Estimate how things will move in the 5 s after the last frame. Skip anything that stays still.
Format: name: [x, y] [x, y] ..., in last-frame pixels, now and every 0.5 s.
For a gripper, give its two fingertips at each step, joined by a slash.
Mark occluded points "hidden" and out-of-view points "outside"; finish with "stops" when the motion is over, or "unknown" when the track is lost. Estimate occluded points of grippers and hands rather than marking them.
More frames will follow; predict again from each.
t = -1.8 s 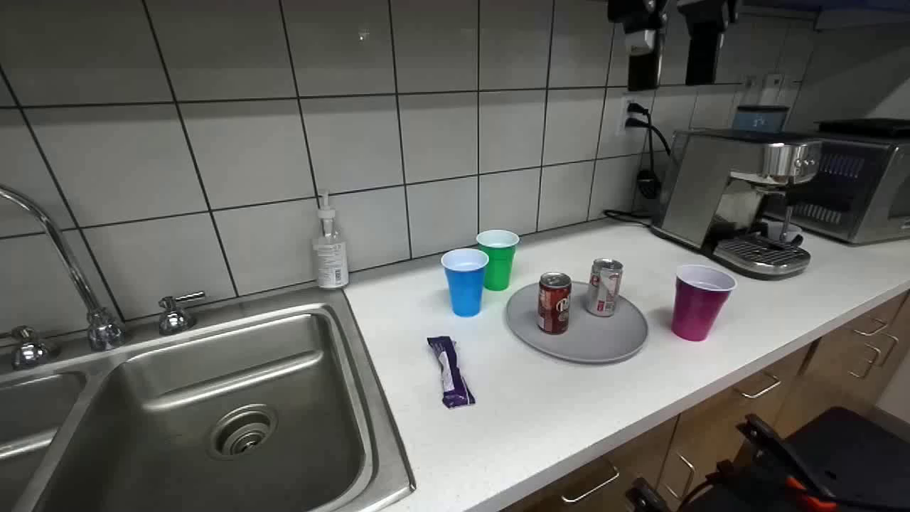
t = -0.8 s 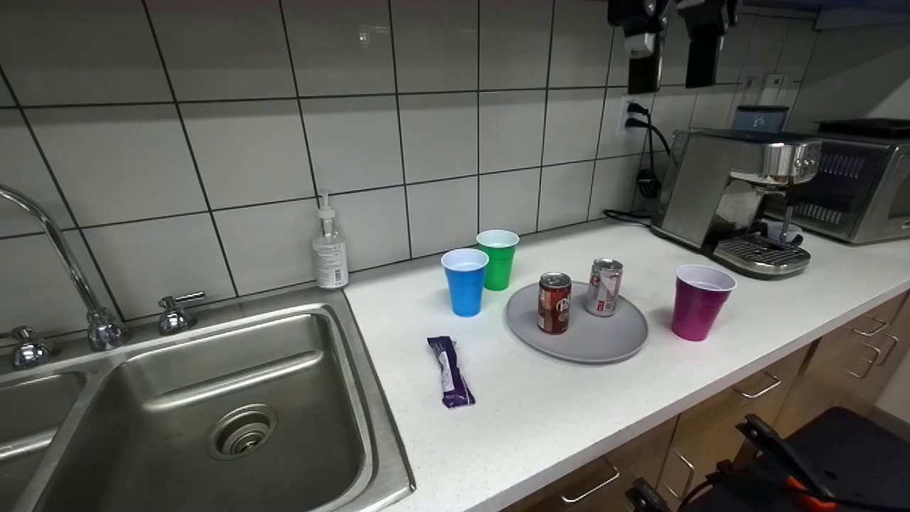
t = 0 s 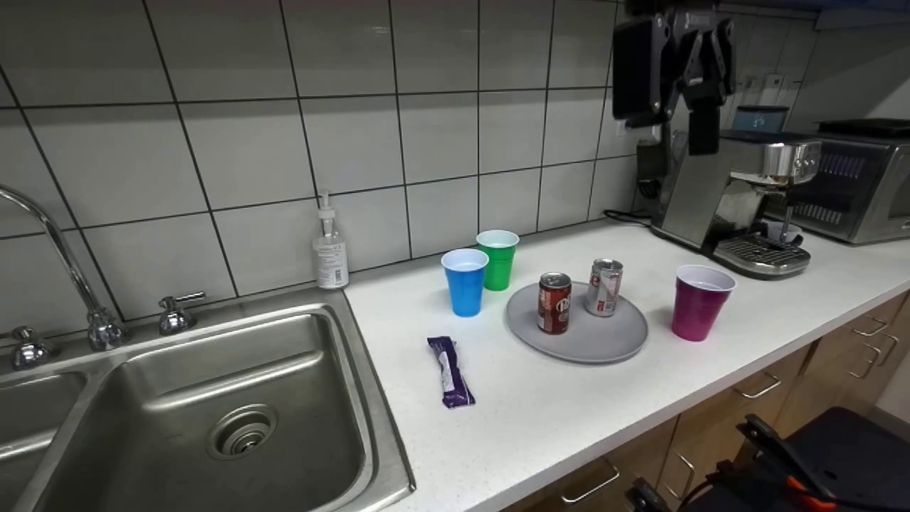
gripper: [698, 153]/[659, 173] [670, 202]/[631, 231] [651, 242]/[613, 271] [649, 245]/[603, 265] [641, 271]/[588, 284] [631, 291]/[578, 301] [632, 291]/[578, 302] [629, 291]/[576, 300] [618, 287]/[564, 291] [607, 281]/[556, 282] [588, 279]/[539, 280]

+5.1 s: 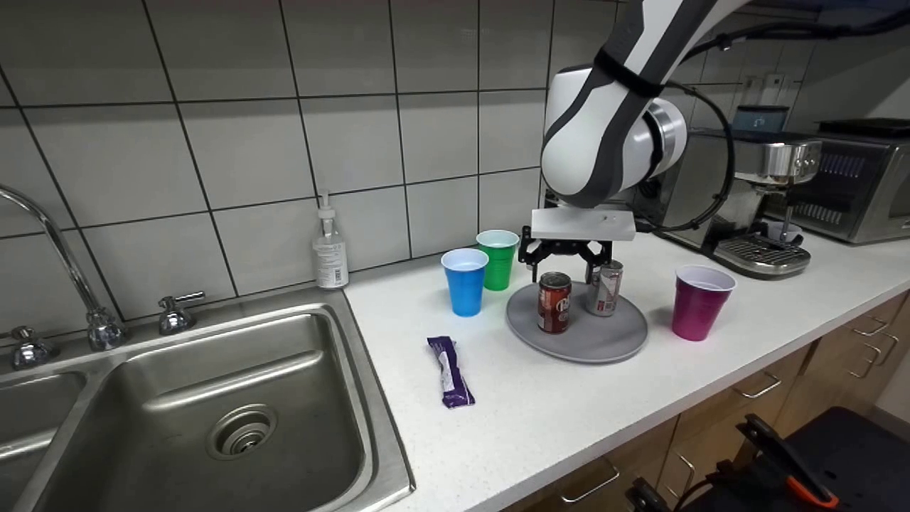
red soda can: [553, 303] [553, 303] [555, 303] [556, 303] [555, 301] [538, 303] [525, 312] [523, 329] [520, 346] stops
gripper: [585, 280]/[536, 281] [581, 287]/[533, 288] [577, 290]/[540, 291] [573, 289]/[541, 290] [572, 288]/[540, 289] [557, 282]/[523, 284] [540, 298]/[504, 301] [536, 317]/[500, 322] [536, 326]/[501, 333] [533, 328]/[499, 336] [540, 324]/[494, 335]

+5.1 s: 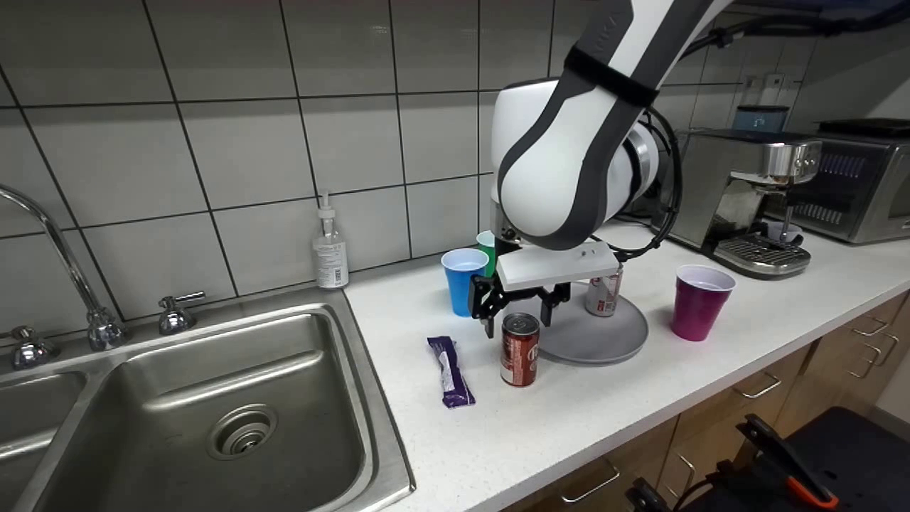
gripper: [541, 323]/[492, 335] [540, 312]/[489, 323] [553, 283]/[503, 290] [583, 260]/[532, 264] [615, 246]/[563, 247] [642, 239]/[590, 238] [647, 248]/[596, 245] [640, 257]/[591, 253] [633, 270]/[586, 267] [629, 277]/[587, 275] [621, 278]/[590, 276]

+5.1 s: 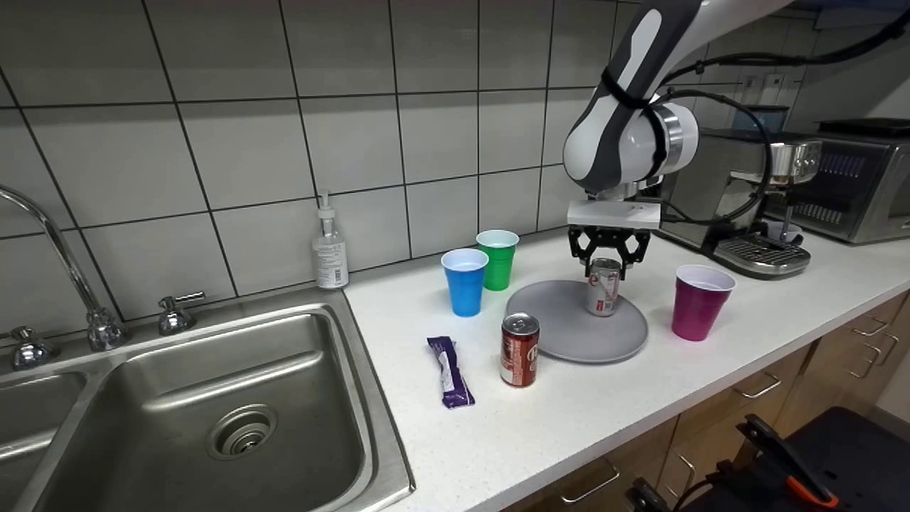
silver soda can: [603, 287] [609, 271] [616, 255] [634, 246] [651, 243] [662, 253] [665, 261] stops
gripper: [621, 278]/[589, 276] [623, 268]/[592, 265] [635, 249]/[604, 246] [654, 236]/[623, 233] [670, 236]/[640, 233] [681, 245]/[651, 241] [686, 254]/[656, 250] [686, 259]/[656, 255] [692, 255]/[648, 248] [679, 246]/[635, 241] [678, 241]/[630, 236]

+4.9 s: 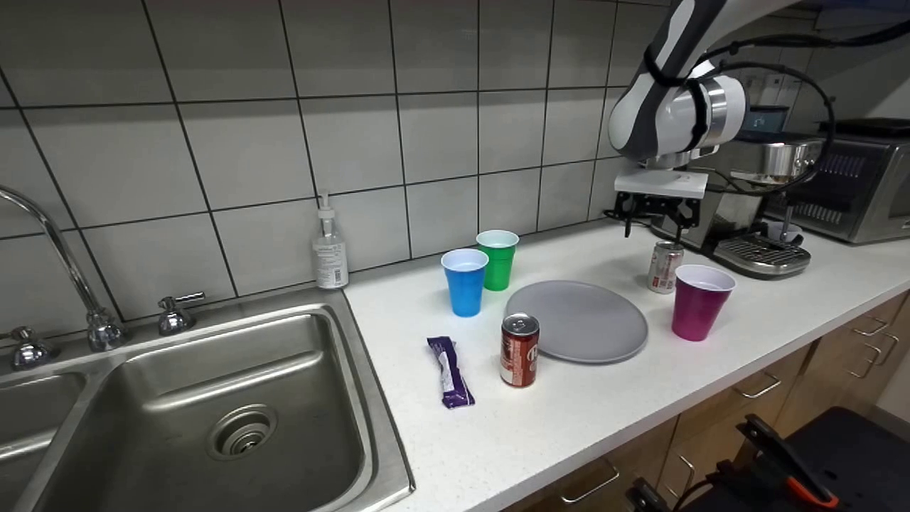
purple plastic cup: [700, 302] [700, 302] [700, 302] [700, 302] [700, 302] [700, 302] [699, 301] [694, 297] [676, 280] [649, 283] [630, 290]
gripper: [676, 241]/[629, 237] [687, 241]/[637, 238] [692, 248]/[639, 248] [708, 260]/[656, 264] [711, 278]/[661, 285] [699, 292]/[661, 299] [684, 297]/[673, 299] [678, 291]/[676, 291] [660, 274]/[658, 274] [632, 275]/[630, 275] [615, 284]/[614, 285]

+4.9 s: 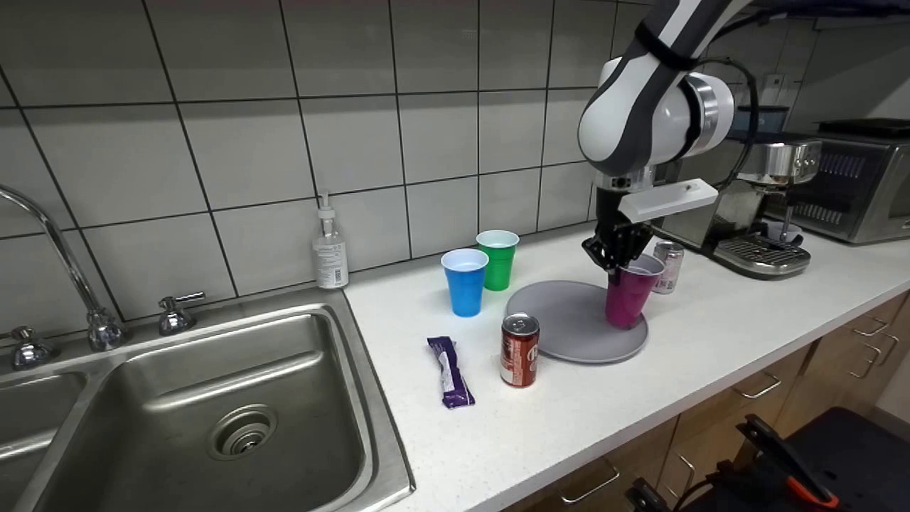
gripper: [616, 283]/[615, 283] [612, 290]/[607, 292] [619, 277]/[593, 288] [618, 257]/[581, 271] [608, 243]/[568, 253] [591, 249]/[547, 252] [571, 258]/[528, 254] [558, 252]/[516, 246] [549, 247]/[508, 240] stops

